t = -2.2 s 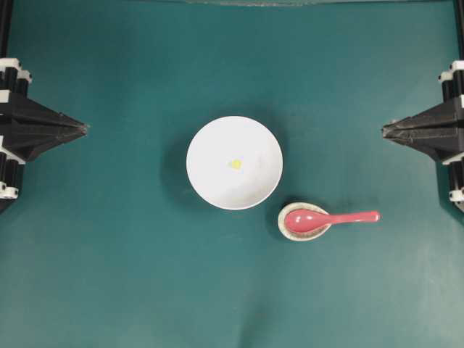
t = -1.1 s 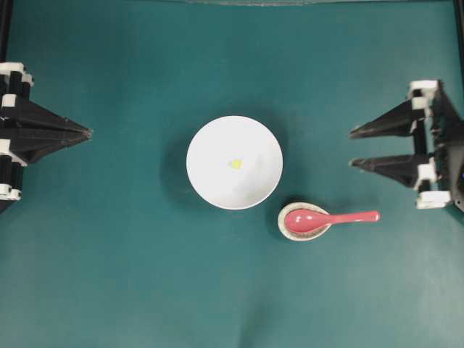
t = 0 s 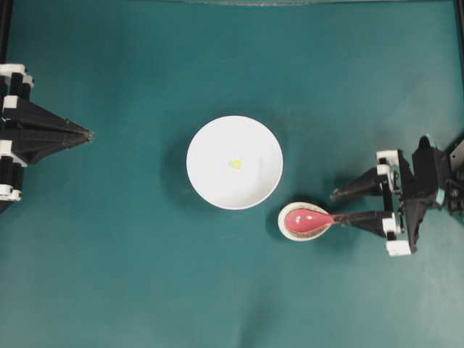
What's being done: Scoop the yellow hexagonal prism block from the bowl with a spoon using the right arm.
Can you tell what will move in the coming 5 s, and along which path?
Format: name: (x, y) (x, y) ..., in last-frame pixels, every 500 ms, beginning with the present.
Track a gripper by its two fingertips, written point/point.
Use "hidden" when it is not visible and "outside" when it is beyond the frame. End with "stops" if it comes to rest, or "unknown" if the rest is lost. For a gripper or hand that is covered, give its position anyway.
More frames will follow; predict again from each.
red spoon: (328, 220) (328, 220) (328, 220) (328, 220) (329, 216) (326, 190) (307, 161) (281, 157) (278, 152) (273, 156) (268, 162)
robot's right gripper: (341, 228)/(338, 188) (343, 235)/(340, 200) (342, 235)/(340, 200) (342, 229)/(341, 205) (347, 229)/(343, 203) (345, 200)/(344, 173) (322, 161)/(325, 137) (288, 164)/(293, 140) (283, 158)/(289, 135) (283, 166)/(288, 144) (272, 167)/(277, 145)

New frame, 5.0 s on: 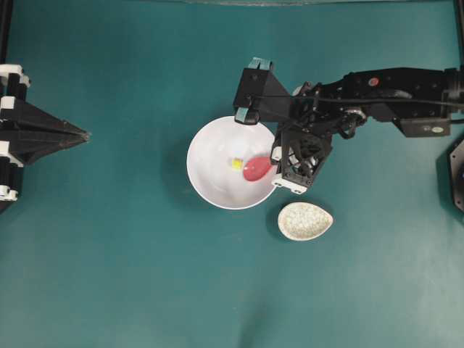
red spoon: (268, 162) (256, 162) (246, 158) (237, 155) (257, 162) (290, 181) (316, 200) (321, 204) (323, 203) stops
yellow hexagonal block: (236, 164) (228, 160) (220, 157) hidden (223, 159) stops
robot's right gripper: (272, 167)/(278, 145) (261, 166)/(266, 144) (251, 161)/(257, 140) (239, 153)/(244, 137) (258, 152)/(262, 135) (317, 187)/(320, 170) (327, 201)/(330, 185) (323, 208)/(327, 193) (319, 219)/(326, 182) (327, 216)/(333, 177) (338, 215)/(343, 175)

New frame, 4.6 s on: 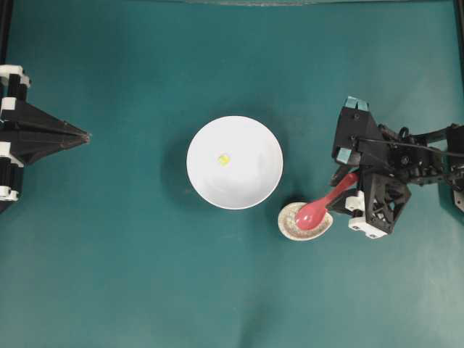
red spoon: (324, 203) (326, 205) (327, 215) (327, 220) (327, 220) (328, 220) (328, 220) (328, 220) (328, 220) (318, 206) (306, 171)
robot's right gripper: (329, 216)/(335, 177) (342, 215)/(347, 174) (356, 211)/(359, 170) (353, 220)/(350, 181) (352, 224)/(346, 186) (349, 234)/(345, 194) (345, 237)/(341, 197) (344, 238)/(341, 199) (344, 231)/(342, 207) (335, 217)/(333, 192) (320, 175)/(322, 151)

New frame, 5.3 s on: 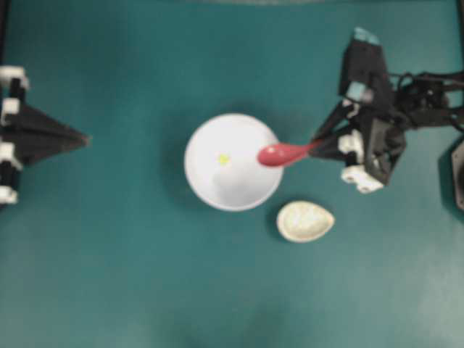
red spoon: (299, 151) (281, 152) (272, 155) (263, 155) (255, 152) (240, 148) (241, 144) (261, 154) (276, 163) (267, 169) (261, 168)
yellow hexagonal block: (223, 159) (223, 159) (223, 159) (223, 160) (222, 161) (227, 167) stops
robot's right gripper: (311, 160)/(314, 136) (288, 160)/(291, 136) (281, 162)/(283, 139) (267, 160)/(271, 137) (260, 158)/(264, 136) (249, 158)/(252, 135) (250, 150)/(253, 126) (283, 160)/(287, 136) (280, 172)/(284, 149) (271, 174)/(275, 152) (268, 172)/(272, 150)

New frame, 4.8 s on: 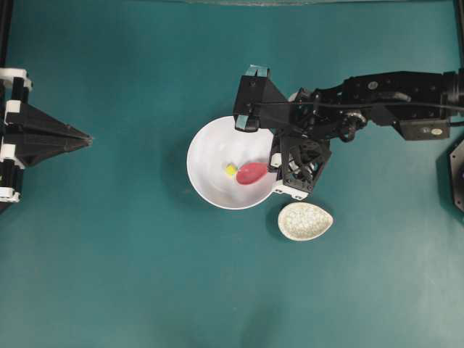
red spoon: (264, 169) (256, 166) (246, 162) (241, 157) (235, 153) (233, 150) (231, 148) (228, 141) (238, 136) (248, 135) (253, 135)
yellow hexagonal block: (231, 170) (223, 165) (213, 159) (206, 154) (199, 148) (197, 146) (199, 148) (198, 142) (214, 136) (224, 136) (230, 136)
robot's right gripper: (269, 173)/(273, 151) (263, 172)/(267, 150) (250, 166)/(255, 144) (244, 162)/(248, 140) (240, 160)/(245, 137) (240, 157)/(245, 134) (237, 155)/(242, 132) (239, 149)/(243, 124) (261, 147)/(264, 119) (268, 148)/(270, 120) (275, 147)/(277, 119)

